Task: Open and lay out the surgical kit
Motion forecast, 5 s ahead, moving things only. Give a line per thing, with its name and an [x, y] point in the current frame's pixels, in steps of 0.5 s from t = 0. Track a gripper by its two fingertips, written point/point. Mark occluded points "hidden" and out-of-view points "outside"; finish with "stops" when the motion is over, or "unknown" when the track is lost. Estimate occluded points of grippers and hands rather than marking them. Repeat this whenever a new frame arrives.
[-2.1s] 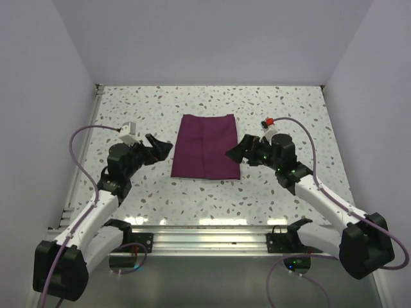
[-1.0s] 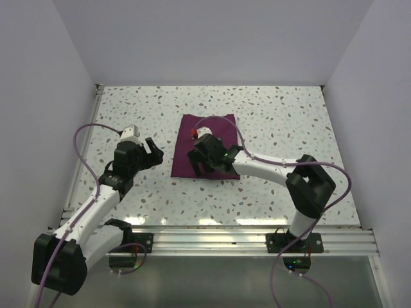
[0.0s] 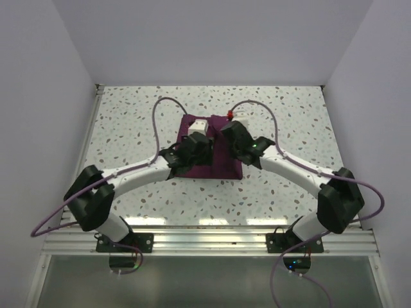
purple cloth wrap: [207, 148] [226, 148] [224, 149] [215, 150] [215, 150] [215, 150] [215, 150] [213, 149] [208, 148] stops
robot's left gripper: [195, 154]/[210, 156] [205, 163]/[211, 164] [178, 143]/[179, 143] [124, 161]/[144, 153] [171, 140]/[189, 140] [172, 139]/[188, 138] [172, 140]/[185, 140] [172, 135]/[173, 135] [134, 106]/[150, 103] [150, 116]/[166, 114] [173, 124]/[187, 124]
robot's right gripper: [236, 149]/[236, 149] [260, 157]/[283, 160] [260, 146]/[283, 150] [244, 143]/[266, 145] [240, 142]/[261, 144] [240, 143]/[261, 144] [239, 143]/[260, 144] [239, 143]/[260, 145] [237, 144]/[257, 145] stops

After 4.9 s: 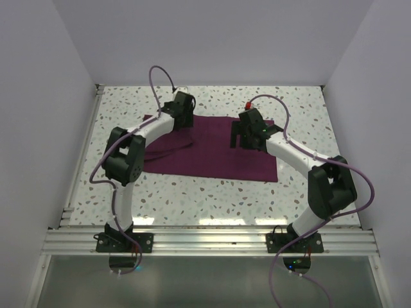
purple cloth wrap: [205, 148] [205, 148] [205, 148] [205, 148] [204, 152] [201, 157] [198, 161] stops
robot's left gripper: [173, 123]/[187, 123] [181, 131]/[194, 132] [184, 135]/[185, 135] [175, 143]/[175, 143] [173, 192]/[173, 192] [147, 197]/[172, 199] [149, 187]/[175, 188] [156, 177]/[180, 180] [154, 174]/[178, 176] stops
robot's right gripper: [234, 144]/[254, 145] [234, 144]/[254, 145] [234, 144]/[254, 145] [238, 145]/[258, 147] [246, 136]/[268, 140] [258, 173]/[281, 178] [262, 172]/[284, 178] [266, 166]/[283, 175] [273, 167]/[273, 167] [278, 164]/[284, 167] [275, 169]/[286, 175]

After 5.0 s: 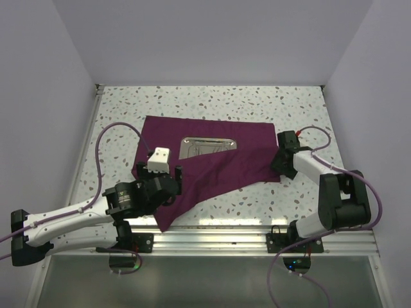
purple cloth wrap: [200, 162] [201, 162] [202, 163] [206, 167] [212, 174] [212, 173] [212, 173] [212, 173] [212, 173] [213, 169] [213, 157]
steel instrument tray: [208, 154] [210, 154] [210, 155] [210, 155] [210, 155] [210, 155] [210, 155] [210, 155] [210, 155] [210, 151] [211, 138]
flat steel scalpel handle: [201, 157] [203, 157] [203, 158] [203, 158] [203, 158] [203, 158] [203, 158] [203, 158] [203, 158] [203, 154] [205, 141]
robot's left gripper: [155, 174]/[179, 177] [155, 174]/[179, 177] [156, 173]/[180, 177] [158, 162]/[182, 163] [153, 148]/[178, 148] [138, 128]/[157, 124] [144, 128]/[160, 124] [144, 123]/[159, 119] [147, 124]/[158, 121] [160, 117]/[160, 117] [160, 101]/[160, 101]
robot's right gripper: [276, 169]/[287, 175] [282, 166]/[282, 166] [285, 164]/[285, 164] [292, 191]/[292, 191] [284, 201]/[303, 207] [268, 147]/[287, 159] [274, 121]/[293, 130] [268, 129]/[284, 136] [269, 130]/[273, 132] [268, 127]/[268, 127] [266, 105]/[266, 105]

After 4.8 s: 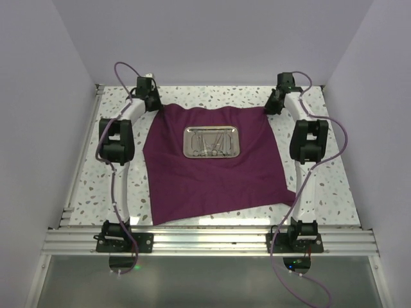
purple cloth wrap: [214, 161] [213, 149] [213, 147] [213, 147] [213, 147] [213, 153] [214, 157] [215, 162] stops
steel instrument tray: [211, 142] [211, 130] stops
flat steel scalpel handle: [205, 145] [204, 133] stops
robot's left gripper: [161, 108]/[161, 108] [153, 93]/[154, 93] [131, 91]/[149, 84] [162, 158]/[184, 155] [164, 192]/[185, 189] [173, 197]/[173, 197] [144, 207]/[168, 202] [165, 161]/[188, 158] [176, 125]/[197, 124] [195, 110]/[205, 110] [199, 114]/[206, 115]
robot's right gripper: [265, 113]/[265, 113] [268, 102]/[268, 102] [268, 100]/[283, 111] [270, 132]/[286, 144] [274, 148]/[292, 158] [272, 156]/[292, 166] [273, 156]/[292, 165] [269, 150]/[288, 159] [251, 126]/[268, 133] [251, 139]/[262, 143] [252, 138]/[263, 141]

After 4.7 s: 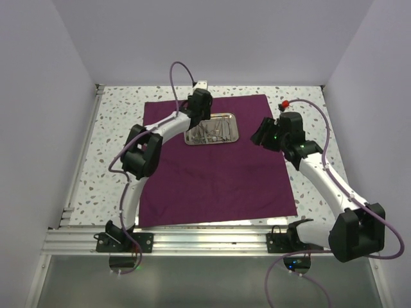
flat steel scalpel handle: [205, 132] [205, 132] [205, 132] [205, 132] [205, 132] [205, 132] [203, 132] [199, 137] [195, 160] [187, 197] [184, 200]
robot's left gripper: [197, 113]/[206, 113] [199, 116]/[206, 116] [201, 119]/[203, 119] [202, 110]/[202, 110] [201, 110]/[202, 110] [201, 115]/[202, 115] [201, 118]/[201, 118] [201, 116]/[201, 116] [201, 116]/[201, 116] [186, 179]/[186, 179] [172, 184]/[189, 182]
robot's right gripper: [252, 138]/[262, 141] [252, 138]/[263, 141] [254, 138]/[261, 141] [255, 139]/[260, 141] [252, 139]/[263, 142] [251, 139]/[263, 143] [251, 140]/[263, 144] [250, 141]/[261, 145] [249, 142]/[260, 146] [240, 144]/[251, 147] [225, 122]/[233, 123]

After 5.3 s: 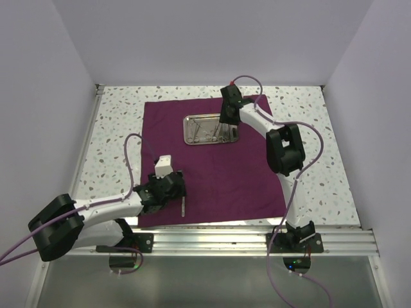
robot's right gripper: [224, 122]/[230, 123] [228, 123]/[235, 124] [228, 123]/[231, 123] [228, 123]/[233, 124] [225, 131]/[230, 131] [228, 134]/[228, 134] [229, 135]/[229, 135] [238, 146]/[238, 146] [238, 147]/[240, 147] [230, 145]/[235, 144] [231, 144]/[234, 144]

